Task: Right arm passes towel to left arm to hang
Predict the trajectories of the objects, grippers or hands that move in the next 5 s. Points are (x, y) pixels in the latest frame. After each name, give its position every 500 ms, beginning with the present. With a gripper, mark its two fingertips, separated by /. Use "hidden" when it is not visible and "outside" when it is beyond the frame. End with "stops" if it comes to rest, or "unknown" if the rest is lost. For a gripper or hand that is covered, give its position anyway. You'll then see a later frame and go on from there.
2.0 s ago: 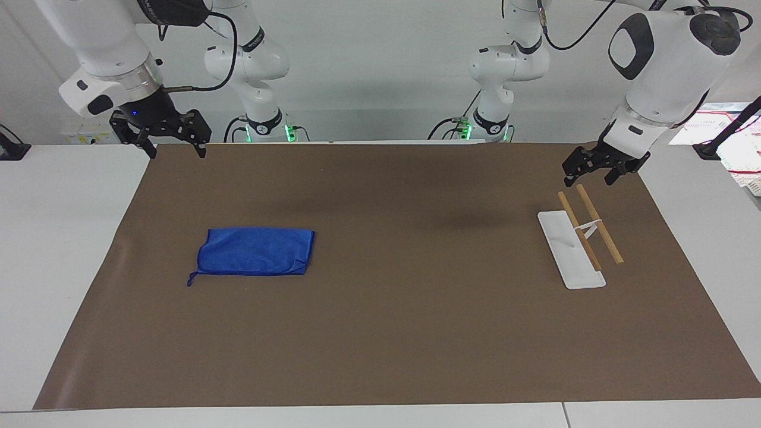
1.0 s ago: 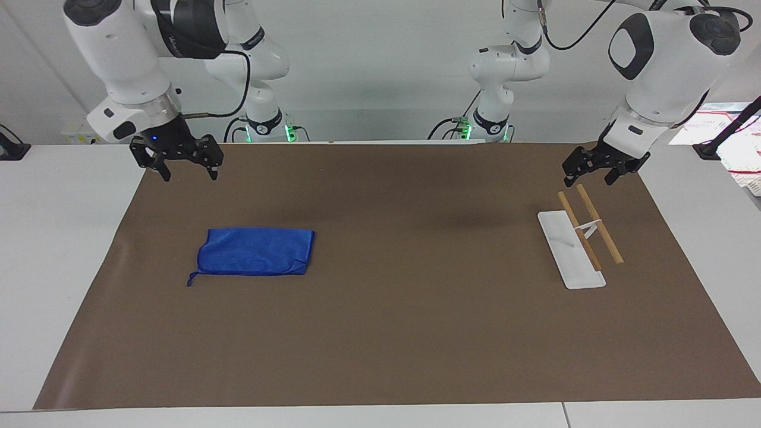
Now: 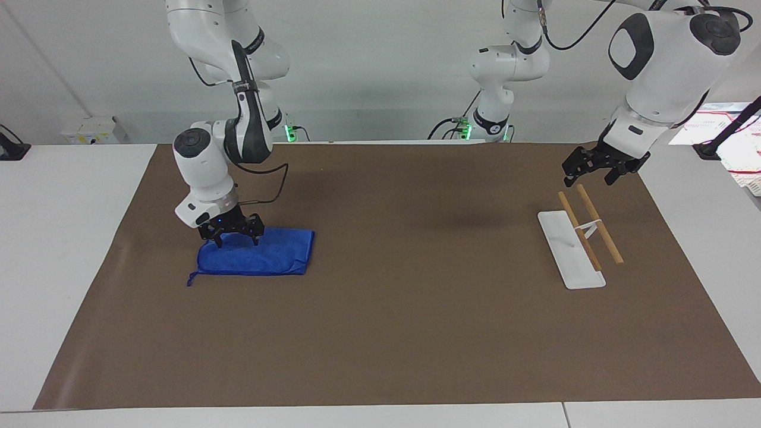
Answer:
blue towel: (254, 252) (255, 252) (257, 252) (258, 250) (289, 231) (365, 231) (415, 218) (436, 208) (439, 210) (439, 210) (446, 215)
robot's left gripper: (569, 184)/(607, 182) (569, 184)/(607, 182) (569, 184)/(607, 182) (569, 184)/(607, 182) (569, 183)/(607, 181) (554, 188)/(591, 185) (493, 203)/(516, 186) (483, 217)/(478, 191) (478, 239)/(465, 212) (463, 232)/(462, 229) (480, 234)/(480, 234)
robot's right gripper: (222, 246)/(255, 243) (225, 252)/(255, 251) (237, 254)/(245, 254) (234, 239)/(235, 239) (273, 213)/(274, 213) (355, 219)/(355, 220) (408, 207)/(409, 207) (433, 195)/(434, 195) stops

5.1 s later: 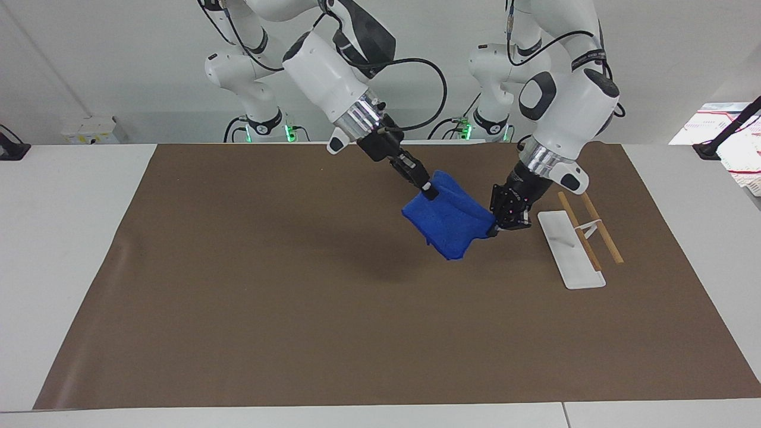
blue towel: (448, 216) (546, 254) (562, 249) (595, 245) (599, 242) (596, 240) (590, 245) stops
robot's left gripper: (493, 235)/(492, 234) (550, 239)/(550, 238) (603, 232)/(603, 232) (654, 221)/(654, 220) (658, 217)/(658, 217) (650, 216)/(650, 216) (653, 223)/(654, 210) (632, 239)/(642, 217) (563, 236)/(593, 223) (558, 192)/(595, 188) (579, 168)/(617, 167)
robot's right gripper: (433, 196)/(434, 197) (363, 231)/(381, 234) (257, 232)/(291, 236) (203, 176)/(242, 179) (160, 156)/(203, 158) (168, 159)/(213, 160) stops

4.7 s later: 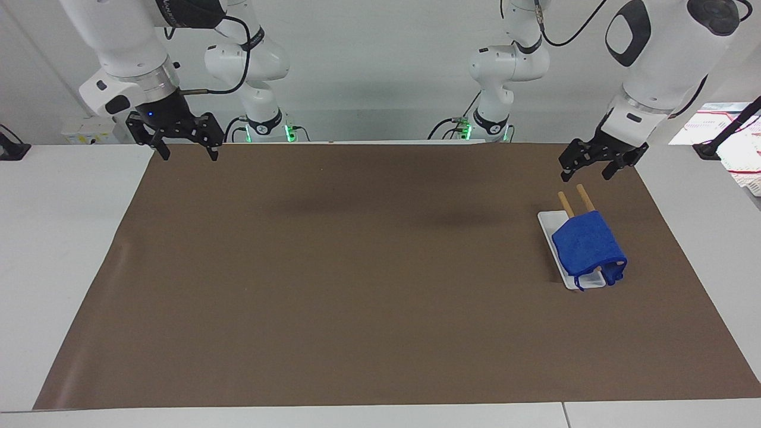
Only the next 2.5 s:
robot's left gripper: (567, 178)/(605, 176) (580, 166)/(618, 165) stops

